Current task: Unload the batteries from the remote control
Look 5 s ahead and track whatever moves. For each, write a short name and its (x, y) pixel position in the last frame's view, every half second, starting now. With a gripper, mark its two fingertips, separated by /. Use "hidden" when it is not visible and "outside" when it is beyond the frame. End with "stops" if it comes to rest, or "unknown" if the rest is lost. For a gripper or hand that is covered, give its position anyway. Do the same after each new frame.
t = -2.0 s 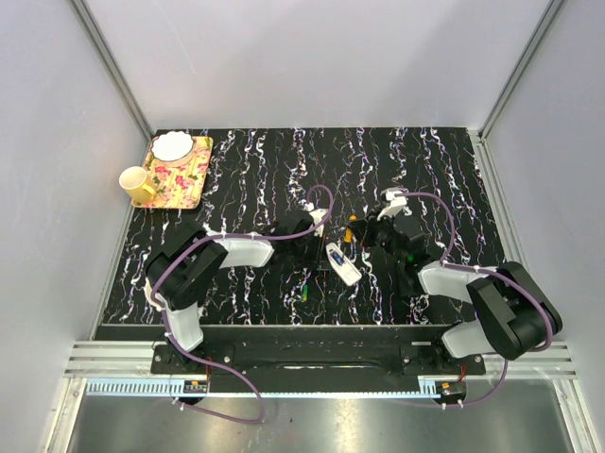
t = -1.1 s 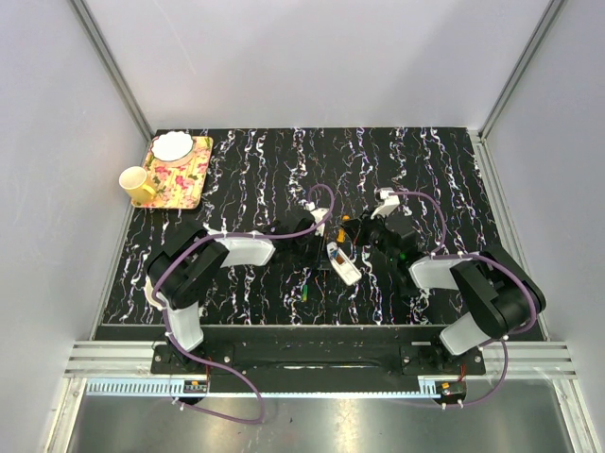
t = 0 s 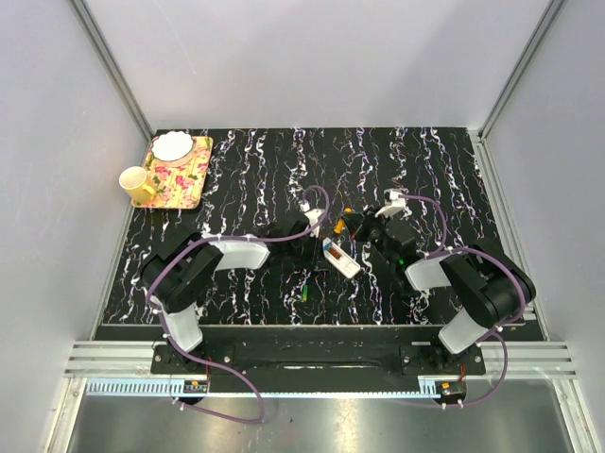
blue battery: (327, 247) (301, 269) (272, 276) (251, 281) (244, 282) (249, 281) (247, 280) hidden hidden (244, 281) (244, 281)
orange-handled screwdriver: (338, 226) (336, 225) (339, 218) (341, 221) (343, 223) (363, 219) (409, 218) hidden (477, 210) (487, 206) (496, 203)
left gripper: (328, 270)/(322, 242) (323, 258)/(320, 243) (289, 255)/(287, 241) (255, 276)/(264, 262) (248, 282)/(258, 269) (273, 269)/(283, 256) (331, 241)/(342, 229) (376, 247)/(387, 231) (402, 259)/(415, 243) (408, 266)/(423, 256) (400, 267)/(420, 262)
right gripper: (341, 219)/(345, 213) (338, 217)/(342, 211) (342, 211)/(345, 205) (343, 214)/(347, 208) (345, 215)/(349, 210) (365, 213)/(369, 207) (410, 213)/(416, 208) (430, 221)/(435, 216) (466, 212)/(472, 207) (496, 201)/(502, 198) (506, 197)/(512, 194)

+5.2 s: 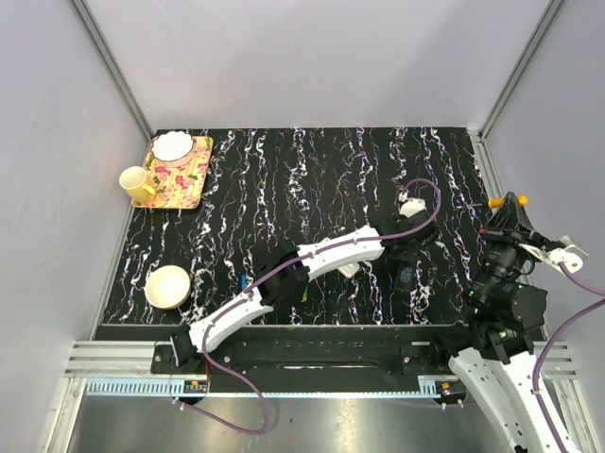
orange-handled screwdriver: (497, 203) (494, 202) (492, 202) (492, 202) (492, 202) (492, 203) (492, 203) (482, 200) (454, 196) (422, 205) (391, 224)
black remote control: (407, 262) (408, 263) (408, 264) (407, 266) hidden hidden hidden hidden hidden hidden (338, 287)
left gripper: (397, 265)/(418, 261) (399, 273)/(420, 270) (401, 285)/(422, 282) (397, 288)/(417, 287) (402, 291)/(421, 288) (406, 293)/(425, 289) (402, 296)/(420, 292) (371, 303)/(391, 300) (338, 309)/(357, 306) (332, 305)/(351, 305) (327, 296)/(345, 302)
right gripper: (508, 196)/(513, 194) (504, 195)/(510, 193) (502, 195)/(508, 193) (502, 195)/(508, 194) (502, 196)/(508, 194) (502, 196)/(508, 194) (502, 196)/(508, 194) (489, 194)/(496, 191) (458, 189)/(463, 186) (423, 198)/(428, 194) (392, 217)/(395, 212)

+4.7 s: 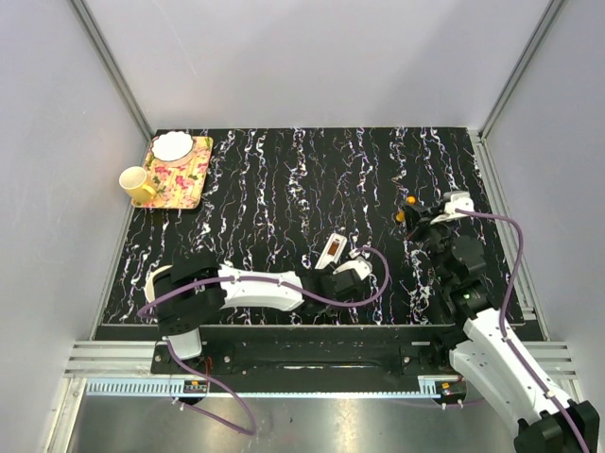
orange-handled screwdriver: (402, 214) (382, 233) (375, 232) (371, 233) (368, 234) (369, 237) (369, 237) (370, 237) (369, 236) (361, 241) (363, 239)
black remote control: hidden (338, 287) (340, 280) (341, 278) stops
left gripper: (331, 302)/(350, 305) (323, 292)/(341, 299) (327, 281)/(343, 292) (328, 278)/(343, 289) (329, 277)/(343, 288) (329, 276)/(343, 288) (329, 276)/(343, 287) (329, 275)/(343, 286) (328, 279)/(344, 276) (328, 283)/(347, 266) (328, 283)/(347, 266)
right gripper: (403, 208)/(406, 203) (383, 225)/(386, 220) (376, 225)/(379, 219) (372, 225)/(375, 219) (369, 226)/(372, 221) (370, 230)/(372, 224) stops

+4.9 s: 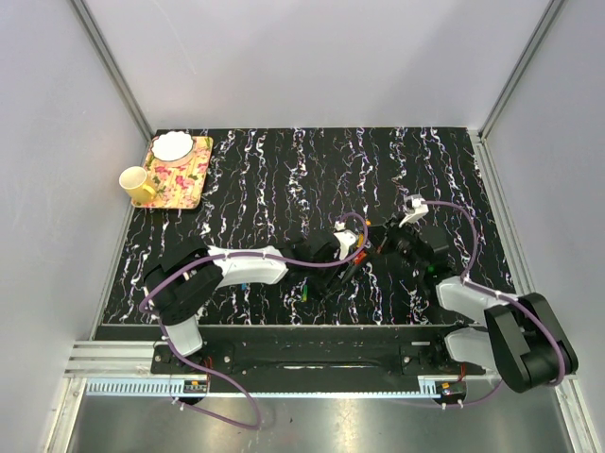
orange-handled screwdriver: (361, 240) (375, 231) (374, 230) (374, 233) (373, 233) (373, 233) (373, 233) (372, 232) stops
right gripper: (364, 232)/(367, 226) (376, 224)/(379, 218) (375, 223)/(378, 217) (375, 226)/(377, 220) (374, 226)/(377, 221) (374, 226)/(377, 221) (374, 226)/(377, 221) (372, 225)/(375, 219) (369, 221)/(372, 215) stops

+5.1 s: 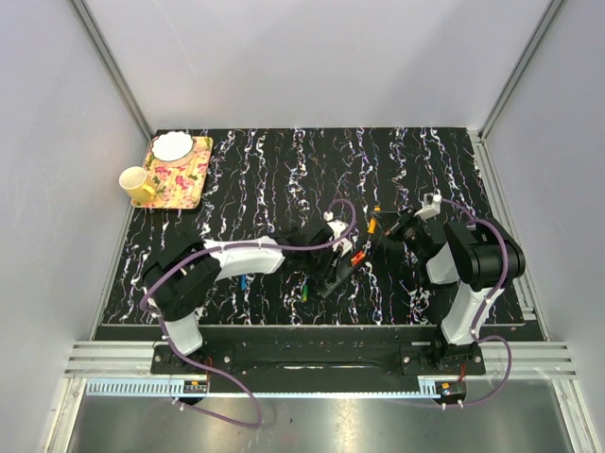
orange-handled screwdriver: (372, 228) (363, 235) (359, 240) (364, 238) (370, 232) (373, 231) (373, 233) (374, 231) (369, 228) (369, 224) (368, 222)
red-orange battery: (358, 259) (357, 259) (370, 282) (383, 297) (395, 310) (402, 317) stops
left gripper: (330, 279)/(342, 257) (330, 277)/(343, 254) (330, 274)/(343, 252) (331, 275)/(343, 252) (332, 276)/(344, 253) (341, 287)/(349, 259) (355, 305)/(359, 270) (343, 283)/(342, 248) (355, 258)/(350, 236) (370, 241)/(365, 232) (376, 245)/(370, 234)
right gripper: (372, 218)/(374, 212) (363, 224)/(364, 218) (358, 228)/(359, 222) (363, 225)/(364, 219) (370, 222)/(370, 215) (372, 221)/(373, 214) (372, 222)/(373, 215) (373, 220)/(374, 213) (368, 217)/(369, 211) (369, 213)/(371, 207) (368, 211)/(371, 206)

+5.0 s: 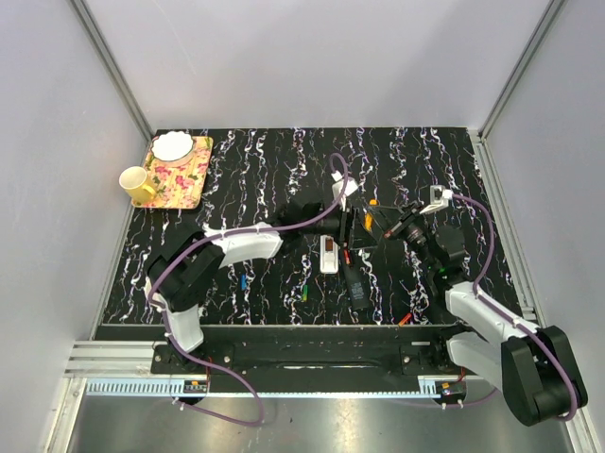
orange-handled screwdriver: (368, 222) (363, 226) (351, 234) (351, 237) (359, 235) (372, 233) (371, 235) (365, 239) (363, 239) (362, 239) (361, 244)
left gripper: (376, 245)/(371, 234) (369, 249)/(363, 238) (356, 257)/(350, 246) (354, 258)/(348, 246) (344, 253)/(338, 242) (338, 273)/(342, 254) (337, 269)/(342, 248) (335, 263)/(342, 245) stops
right gripper: (368, 211)/(371, 206) (364, 213)/(367, 206) (354, 218)/(358, 209) (354, 221)/(358, 215) (362, 220)/(366, 214) (377, 222)/(381, 215) (375, 223)/(379, 217) (369, 227)/(373, 221) (367, 227)/(371, 221) stops

